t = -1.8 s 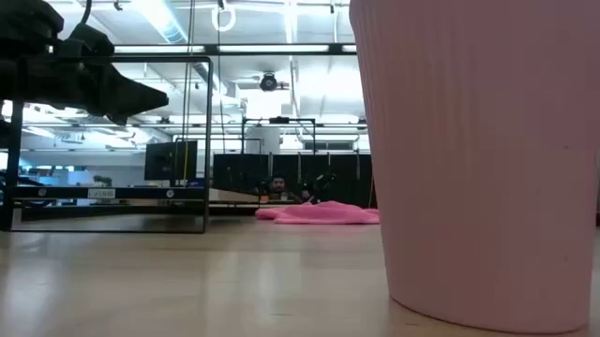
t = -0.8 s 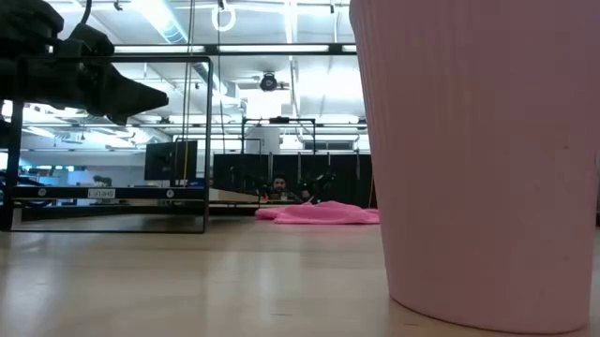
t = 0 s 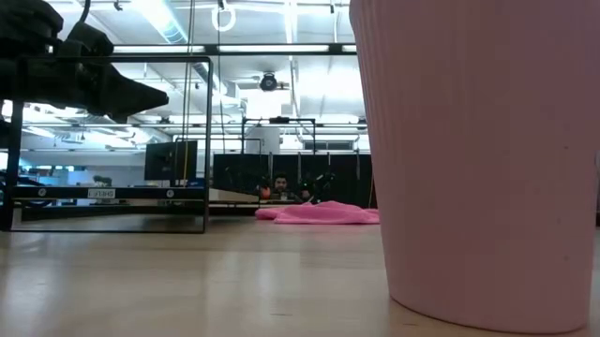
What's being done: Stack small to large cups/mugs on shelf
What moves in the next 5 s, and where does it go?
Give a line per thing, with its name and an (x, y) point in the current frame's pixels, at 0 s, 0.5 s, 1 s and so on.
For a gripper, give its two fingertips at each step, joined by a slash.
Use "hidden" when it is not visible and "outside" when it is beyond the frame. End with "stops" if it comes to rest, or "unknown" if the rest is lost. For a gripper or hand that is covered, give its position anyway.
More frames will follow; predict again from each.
robot's left gripper: (168, 103)/(166, 101) (168, 72)/(166, 65) (157, 25)/(153, 17) (147, 11)/(143, 2) outside outside outside (195, 12)/(196, 8) (184, 45)/(185, 43) (157, 73)/(159, 72) (154, 78)/(156, 78)
robot's right gripper: (450, 113)/(449, 116) (450, 113)/(449, 116) (450, 112)/(449, 115) (458, 37)/(455, 44) outside outside outside outside outside (457, 37)/(456, 51) (427, 12)/(428, 43)

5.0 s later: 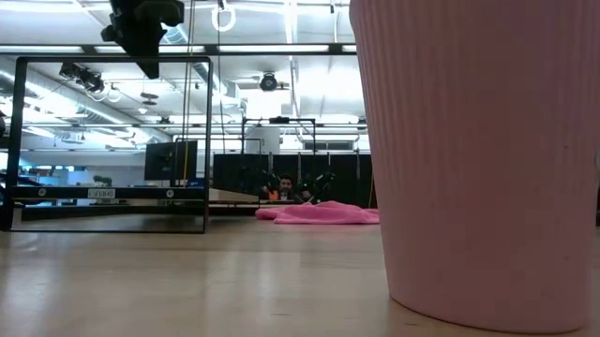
pink ribbed cup: (482, 155) (482, 155) (482, 155) (482, 155) (482, 155) (482, 155) (486, 155) (470, 149) (423, 73) (407, 30) (368, 52)
robot's right gripper: (427, 12)/(428, 43) outside outside outside outside (431, 30)/(418, 55) (447, 118)/(434, 132) (402, 130)/(401, 132) (383, 75)/(383, 76) (411, 15)/(411, 15) (387, 44)/(387, 45)

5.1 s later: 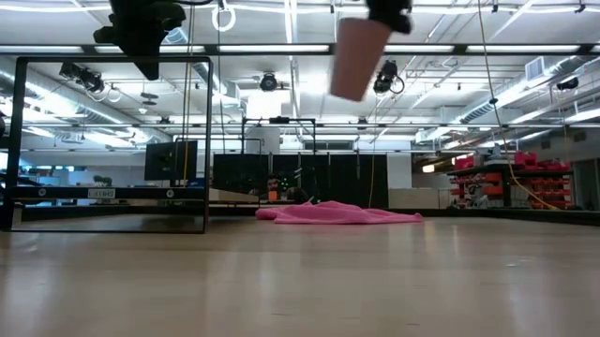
pink ribbed cup: (358, 59) (312, 127) (292, 169) (286, 173) (281, 177) (276, 182) stops
robot's left gripper: (153, 80)/(156, 79) (152, 80)/(156, 79) (152, 80)/(156, 79) (152, 80)/(156, 79) (151, 80)/(156, 79) (151, 80)/(157, 79) (151, 80)/(157, 79) (207, 57)/(212, 51) (255, 96)/(260, 90) (252, 149)/(258, 146) (254, 160)/(260, 157)
robot's right gripper: (363, 52)/(363, 52) (313, 117)/(313, 117) (293, 152)/(293, 152) (285, 156)/(285, 156) (286, 156)/(287, 157) (280, 153)/(284, 156) (280, 146)/(284, 149) (325, 78)/(328, 84) outside outside (458, 30)/(459, 36)

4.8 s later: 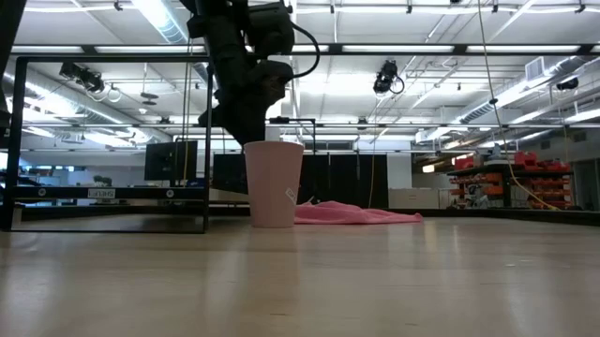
pink ribbed cup: (274, 183) (275, 179) (276, 161) (272, 77) (240, 84) (222, 135) (209, 158) (214, 159) (210, 165) stops
robot's left gripper: (254, 156)/(261, 153) (253, 163)/(257, 161) (268, 145)/(268, 145) (252, 50)/(252, 50) (222, 69)/(222, 69) (211, 120)/(211, 120) (200, 139)/(200, 139) (206, 139)/(206, 139) (199, 151)/(199, 151) stops
robot's right gripper: (453, 0)/(454, 8) (455, 34)/(456, 40) (449, 31)/(450, 37) (468, 14)/(467, 21) outside outside/(461, 5) (449, 1)/(451, 9) stops

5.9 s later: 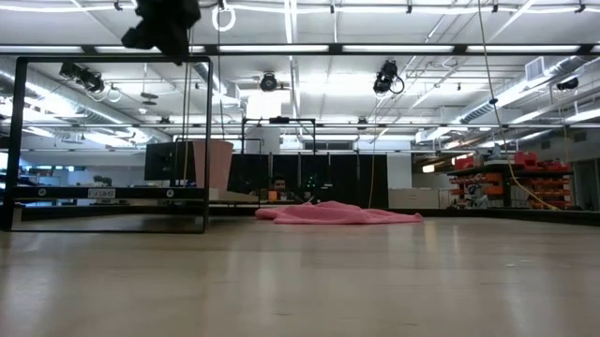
tall orange cup: hidden hidden hidden hidden hidden hidden hidden hidden (418, 28) (373, 66) (325, 109)
robot's left gripper: (180, 65)/(186, 59) (176, 39)/(181, 31) (177, 37)/(182, 30) (177, 37)/(181, 31) (177, 37)/(181, 31) (177, 37)/(181, 31) (177, 37)/(181, 31) (177, 37)/(181, 31) (177, 37)/(181, 31) stops
robot's right gripper: outside outside outside outside outside outside outside outside (460, 3)/(460, 3) (372, 61)/(373, 61) (318, 109)/(318, 109)

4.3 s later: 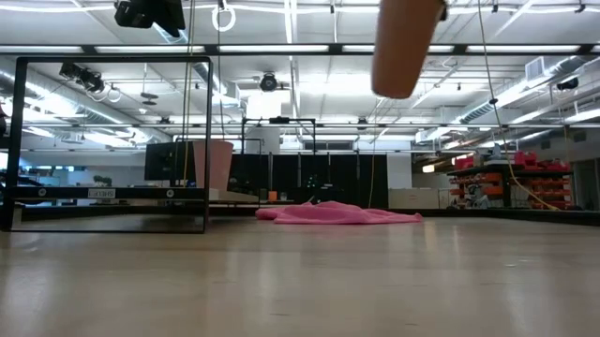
tall orange cup: (404, 40) (336, 98) (309, 126) (293, 144) (300, 163) (300, 173) (293, 175) stops
robot's left gripper: (177, 37)/(181, 31) (178, 40)/(182, 34) (178, 41)/(183, 36) (179, 42)/(183, 37) (179, 42)/(183, 37) (179, 42)/(183, 37) (179, 40)/(183, 34) (224, 17)/(228, 8) (270, 86)/(278, 78) (268, 126)/(279, 119) (268, 144)/(279, 138)
robot's right gripper: (409, 40)/(409, 40) (332, 93)/(332, 93) (301, 125)/(301, 125) (293, 129)/(293, 129) (301, 147)/(302, 147) (302, 160)/(303, 160) (298, 157)/(301, 159) (319, 86)/(322, 92) outside (467, 4)/(469, 13) (462, 17)/(464, 27)

